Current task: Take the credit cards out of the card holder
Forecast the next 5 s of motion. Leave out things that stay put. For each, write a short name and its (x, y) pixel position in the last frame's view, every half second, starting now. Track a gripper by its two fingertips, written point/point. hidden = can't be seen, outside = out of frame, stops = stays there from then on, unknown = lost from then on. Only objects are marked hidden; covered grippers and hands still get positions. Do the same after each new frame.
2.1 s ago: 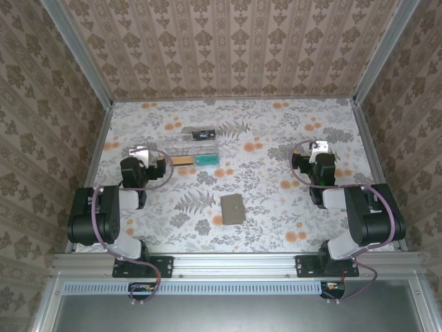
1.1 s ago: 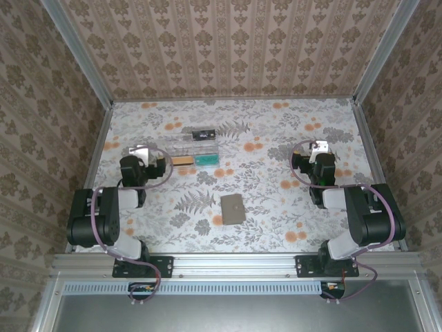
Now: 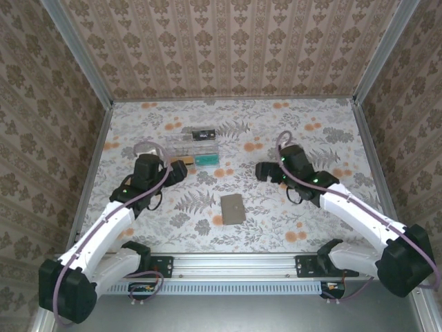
grey-brown card holder: (233, 209) (233, 209) (233, 209) (231, 210) (227, 206) (221, 202) (220, 203) (218, 202) (217, 201) (233, 198) (230, 201)
robot's left gripper: (158, 175)/(180, 166) (159, 191)/(181, 181) (158, 197)/(180, 187) (159, 198)/(181, 188) (178, 191)/(189, 186) (211, 190)/(211, 189) (217, 198)/(217, 198) (192, 179)/(206, 171) (183, 182)/(197, 173) (190, 188)/(205, 181) (192, 189)/(207, 183)
robot's right gripper: (261, 167)/(285, 168) (237, 204)/(248, 200) (230, 210)/(239, 206) (234, 209)/(237, 207) (232, 203)/(232, 203) (227, 200)/(227, 200) (228, 198)/(228, 198) (224, 190)/(224, 190) (227, 185)/(227, 185) (250, 190)/(250, 190) (237, 185)/(237, 185)

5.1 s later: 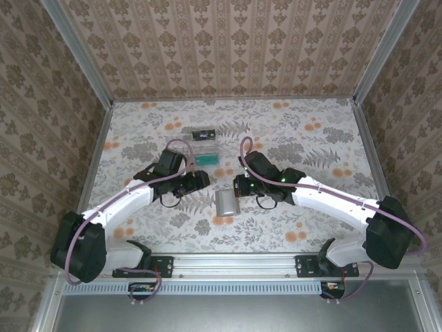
robot's left gripper: (192, 189)/(207, 183) (196, 190)/(210, 184) (208, 195)/(218, 192) (211, 200)/(220, 197) (219, 200)/(227, 197) (224, 197)/(231, 195) (216, 199)/(224, 197) (207, 206)/(216, 203) (211, 205)/(221, 202) (219, 202)/(228, 199) (208, 200)/(218, 197)
robot's right gripper: (236, 185)/(236, 185) (252, 191)/(258, 190) (253, 196)/(254, 196) (252, 199)/(254, 199) (251, 200)/(253, 199) (248, 198)/(256, 198) (247, 202)/(253, 202) (249, 205)/(251, 205) stops

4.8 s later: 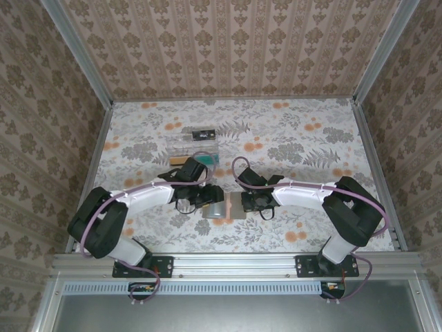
robot's left gripper: (212, 202)/(222, 199) (208, 201)/(218, 198) (210, 205)/(220, 201) (214, 205)/(225, 201) (220, 201)/(232, 198) (231, 198)/(240, 196) (235, 197)/(243, 195) (231, 192)/(239, 190) (215, 196)/(216, 196) (211, 205)/(212, 205) (212, 205)/(212, 204)
robot's right gripper: (249, 205)/(251, 205) (249, 205)/(251, 205) (249, 206)/(250, 205) (249, 206)/(250, 205) (248, 206)/(250, 206) (252, 202)/(255, 202) (249, 198)/(254, 198) (234, 204)/(238, 203) (232, 208)/(235, 207) (228, 208)/(231, 208) (227, 208)/(231, 208)

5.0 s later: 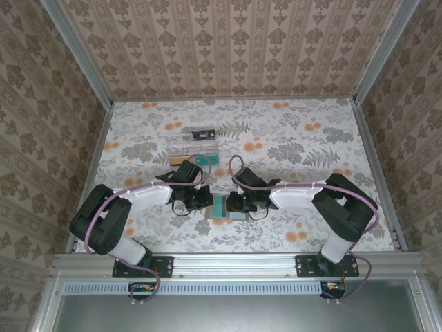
teal credit card with black stripe: (220, 206) (219, 205) (218, 205) (219, 205) (219, 204) (220, 204) (220, 203) (221, 203) (224, 203) (225, 201) (234, 194)
robot's right gripper: (227, 208)/(231, 208) (227, 205)/(230, 206) (225, 205)/(228, 206) (228, 203)/(228, 203) (232, 203)/(233, 203) (230, 203)/(234, 204) (227, 204)/(230, 205) (229, 203)/(229, 203) (229, 202)/(234, 203) (229, 202)/(230, 202) (243, 201)/(243, 201)

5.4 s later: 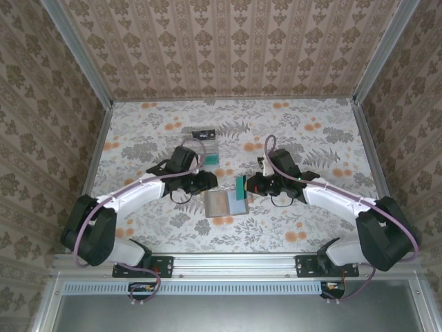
teal credit card with black stripe: (241, 187) (240, 159) (237, 155) (237, 154) (232, 153) (222, 155) (214, 157) (210, 158) (209, 160) hidden hidden
robot's left gripper: (210, 188)/(216, 185) (220, 160)/(225, 155) (230, 152)/(232, 150) (232, 152)/(233, 150) (232, 154)/(232, 154) (210, 151)/(210, 151) (204, 154)/(204, 154) (207, 155)/(207, 155) (207, 159)/(207, 159) (205, 158)/(206, 161) (204, 155)/(205, 160)
robot's right gripper: (246, 187)/(246, 187) (246, 160)/(246, 160) (243, 155)/(243, 155) (243, 152)/(243, 152) (239, 150)/(250, 157) (248, 154)/(262, 159) (255, 156)/(272, 158) stops

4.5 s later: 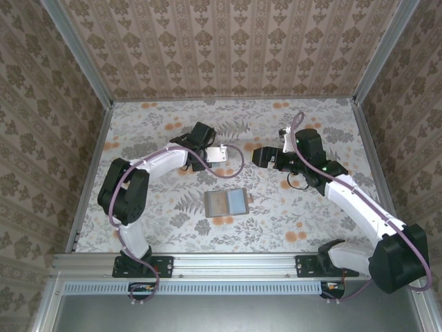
robot's left gripper: (205, 158)/(206, 161) (204, 155)/(205, 160) (202, 151)/(204, 158) (197, 144)/(201, 154) (178, 134)/(194, 143) (193, 183)/(203, 182) (206, 200)/(213, 197) (208, 205)/(215, 202) (211, 203)/(218, 201) stops
robot's right gripper: (253, 155)/(271, 158) (252, 154)/(269, 157) (251, 155)/(269, 157) (249, 154)/(266, 158) (236, 173)/(249, 173) (233, 189)/(240, 189) (241, 202)/(244, 201) (241, 203)/(244, 203) stops

